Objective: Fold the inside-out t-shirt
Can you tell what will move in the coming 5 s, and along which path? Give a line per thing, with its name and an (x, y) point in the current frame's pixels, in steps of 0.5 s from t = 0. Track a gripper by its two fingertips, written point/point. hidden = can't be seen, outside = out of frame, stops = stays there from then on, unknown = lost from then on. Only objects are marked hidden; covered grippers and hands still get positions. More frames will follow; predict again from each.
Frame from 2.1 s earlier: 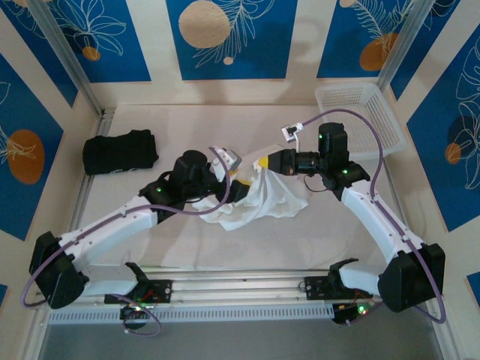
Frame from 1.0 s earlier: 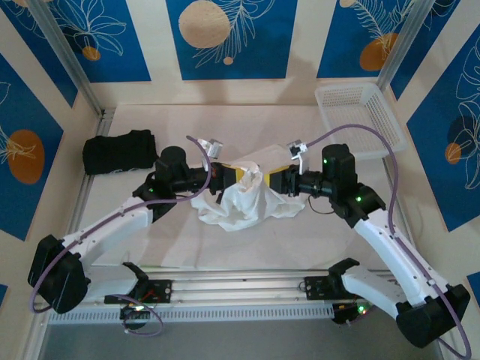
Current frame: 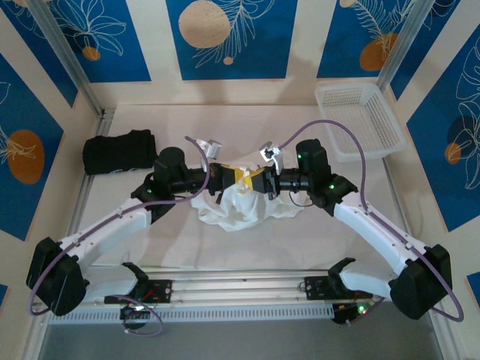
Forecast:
robot's left gripper: (241, 172)/(241, 172) (236, 172)/(239, 174) (221, 169)/(232, 180) (241, 181)/(246, 187) (237, 182)/(237, 182) (232, 180)/(232, 180) (233, 181)/(233, 181) (225, 179)/(225, 179) (220, 178)/(220, 178) (222, 186)/(223, 187) (220, 188)/(227, 194)
robot's right gripper: (246, 179)/(246, 179) (248, 181)/(248, 180) (243, 169)/(244, 169) (241, 167)/(241, 167) (254, 167)/(257, 165) (253, 187)/(259, 180) (251, 179)/(258, 172) (263, 165)/(263, 165) (277, 161)/(277, 161) (262, 166)/(262, 166) (253, 170)/(254, 170)

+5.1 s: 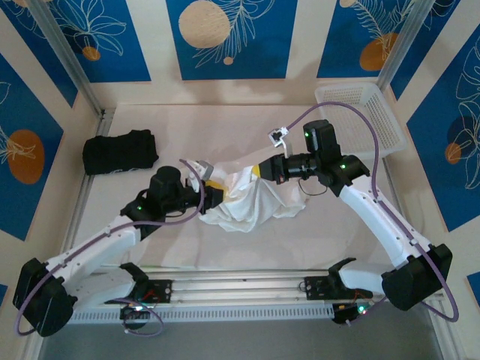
robot's left gripper: (222, 188)/(226, 191) (232, 186)/(232, 186) (232, 185)/(232, 185) (232, 188)/(233, 188) (232, 188)/(232, 188) (230, 187)/(230, 187) (219, 172)/(219, 172) (221, 175)/(221, 175) (222, 183)/(222, 183) stops
robot's right gripper: (254, 170)/(254, 170) (266, 167)/(267, 166) (268, 174)/(273, 172) (252, 193)/(258, 185) (246, 197)/(251, 187) (253, 194)/(253, 194) (261, 203)/(261, 202) (255, 209)/(257, 202) (250, 202)/(257, 191) (242, 212)/(252, 197) (245, 201)/(251, 195)

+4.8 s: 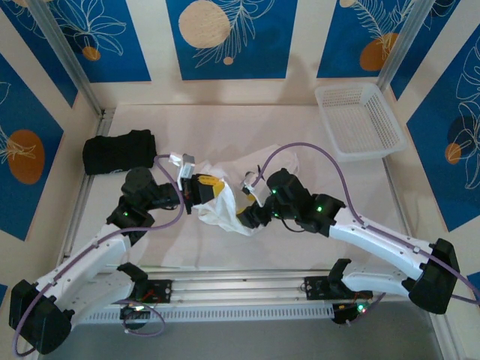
robot's left gripper: (222, 184)/(222, 184) (221, 182)/(221, 182) (231, 189)/(231, 190) (250, 179)/(250, 179) (251, 172)/(251, 172) (250, 173)/(250, 173) (250, 173)/(250, 173) (248, 171)/(251, 174) (241, 182)/(248, 189) (250, 187)/(253, 190) (226, 184)/(227, 184)
robot's right gripper: (238, 212)/(249, 198) (262, 186)/(263, 185) (279, 174)/(280, 174) (275, 179)/(280, 179) (269, 179)/(277, 172) (254, 185)/(258, 179) (257, 191)/(259, 187) (266, 180)/(266, 180) (272, 179)/(272, 179) (273, 179)/(274, 178) (277, 181)/(278, 180)

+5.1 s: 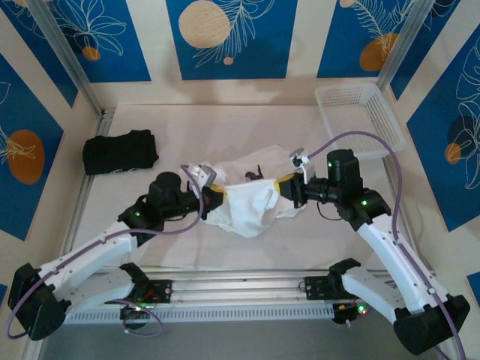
robot's left gripper: (226, 191)/(226, 191) (225, 208)/(226, 209) (231, 197)/(232, 198) (228, 200)/(233, 206) (216, 202)/(225, 208) (229, 225)/(239, 232) (250, 236)/(258, 242) (250, 202)/(250, 202) (247, 194)/(251, 197) (235, 198)/(243, 205) (247, 213)/(255, 221)
robot's right gripper: (275, 183)/(276, 183) (267, 193)/(268, 193) (264, 177)/(264, 176) (260, 196)/(260, 195) (251, 239)/(251, 239) (263, 245)/(263, 245) (268, 251)/(269, 251) (264, 242)/(265, 242) (265, 227)/(266, 227) stops

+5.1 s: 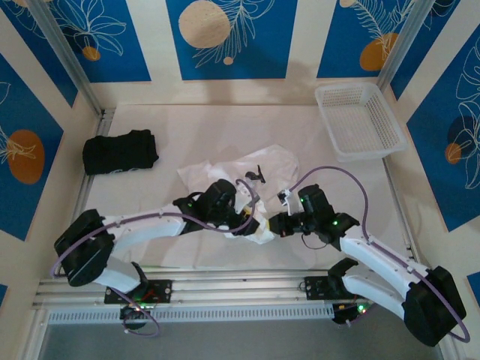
robot's left gripper: (251, 217)/(258, 225) (261, 212)/(269, 222) (261, 218)/(266, 224) (263, 218)/(263, 218) (250, 211)/(250, 211) (246, 210)/(246, 210) (246, 209)/(246, 209) (242, 208)/(242, 208) (241, 205)/(243, 208) (238, 202)/(243, 208) (243, 205)/(243, 205)
robot's right gripper: (267, 223)/(268, 223) (279, 218)/(283, 218) (284, 216)/(288, 216) (284, 217)/(288, 217) (268, 221)/(274, 218) (253, 217)/(264, 208) (246, 221)/(252, 209) (248, 211)/(248, 210) stops

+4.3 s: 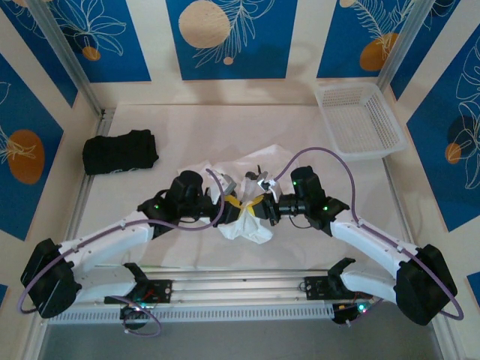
white t-shirt: (246, 193) (246, 193) (247, 193) (246, 188) (243, 165) (232, 148) (227, 193) stops
robot's left gripper: (238, 203)/(243, 209) (241, 204)/(245, 208) (236, 200)/(236, 200) (222, 194)/(222, 194) (174, 128)/(174, 128) (129, 83)/(129, 83) (149, 157)/(150, 157) (153, 155)/(153, 155) stops
robot's right gripper: (248, 207)/(248, 206) (248, 207)/(248, 206) (257, 202)/(267, 195) (294, 194)/(304, 195) (335, 141)/(335, 141) (320, 128)/(320, 128) (270, 224)/(282, 224) (255, 227)/(265, 227) (254, 222)/(265, 223) (258, 221)/(263, 221) (270, 215)/(271, 215)

